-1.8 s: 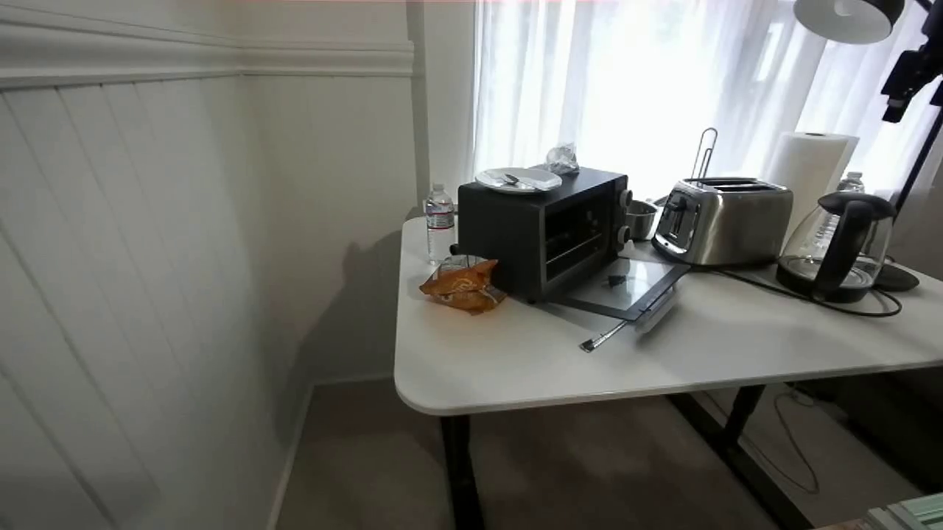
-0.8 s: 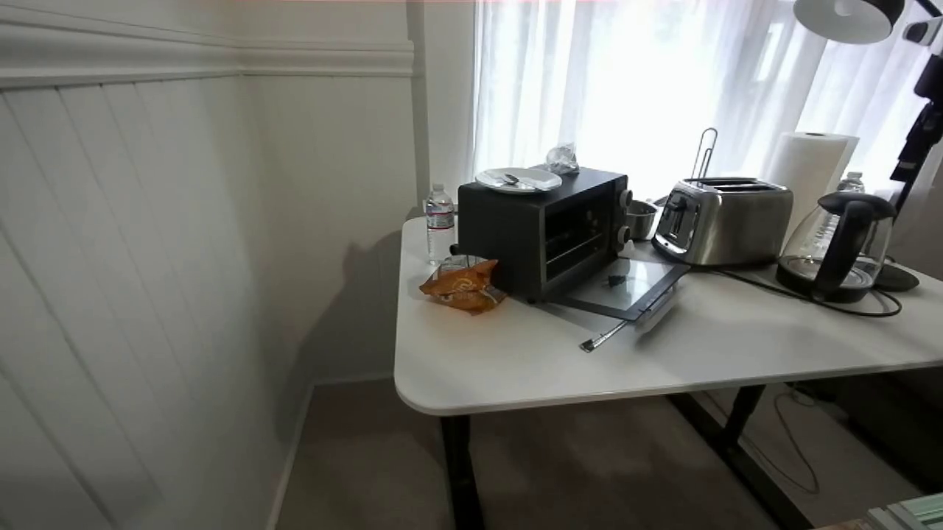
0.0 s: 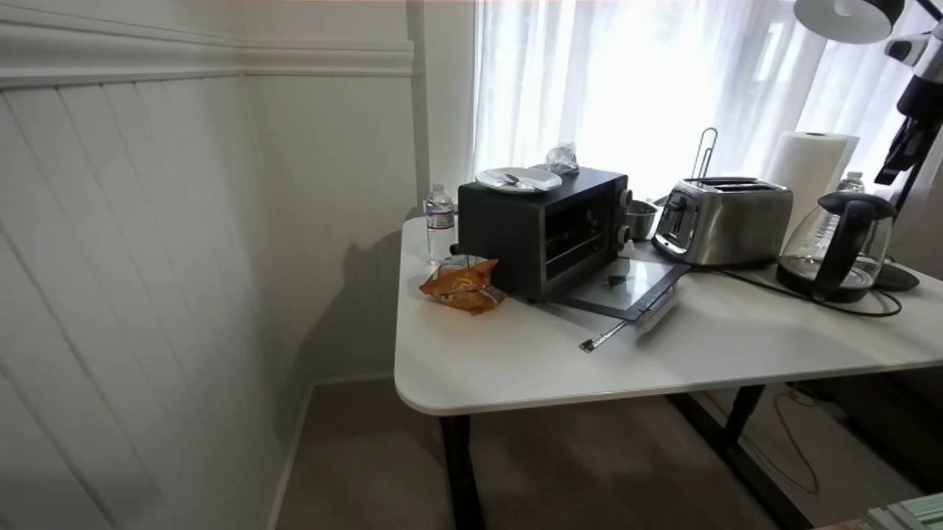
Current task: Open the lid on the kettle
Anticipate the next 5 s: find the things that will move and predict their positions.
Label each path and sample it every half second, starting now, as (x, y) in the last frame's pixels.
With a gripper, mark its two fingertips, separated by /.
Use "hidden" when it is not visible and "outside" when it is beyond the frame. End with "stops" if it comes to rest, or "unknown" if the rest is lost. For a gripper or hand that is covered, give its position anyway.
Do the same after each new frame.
gripper: (883, 182)/(882, 182) (878, 200)/(877, 200) (877, 213)/(877, 213) (874, 216)/(874, 216) (873, 215)/(873, 216) (872, 218)/(872, 219) (870, 217)/(870, 217) stops

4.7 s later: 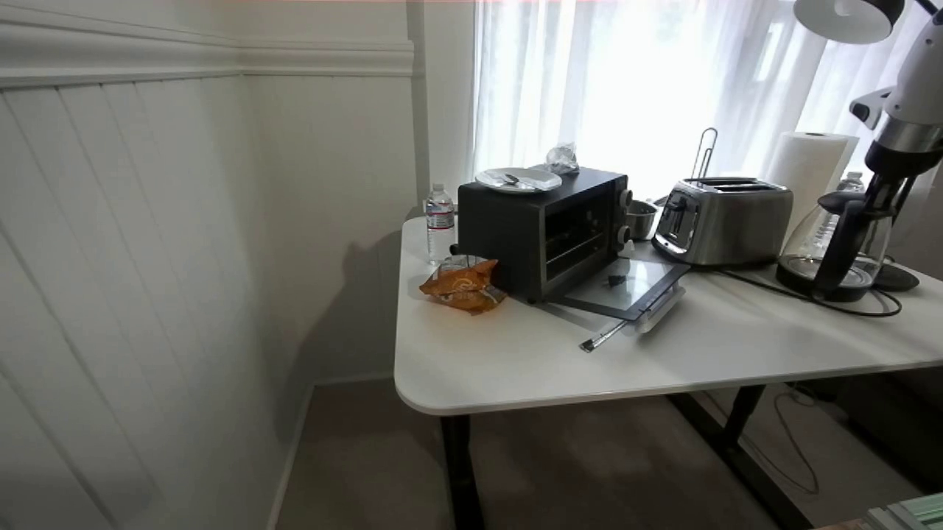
black kettle lid: (856, 202) (856, 202) (856, 202) (856, 201) (856, 199) (856, 199) (856, 197) (858, 196) (859, 193) (868, 182) (874, 175)

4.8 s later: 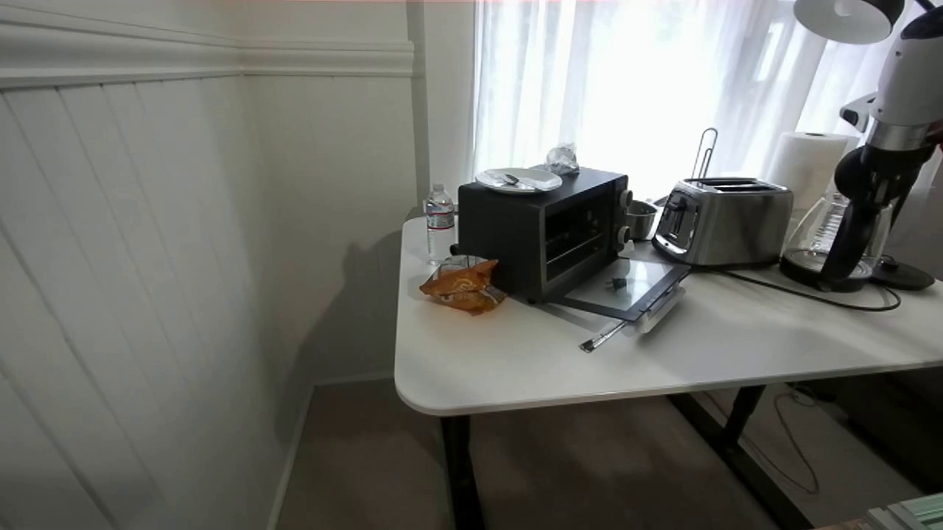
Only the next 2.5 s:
gripper: (871, 211)/(871, 212) (872, 233)/(872, 233) (887, 223)/(887, 223) (931, 157)/(923, 164) outside/(939, 118) outside

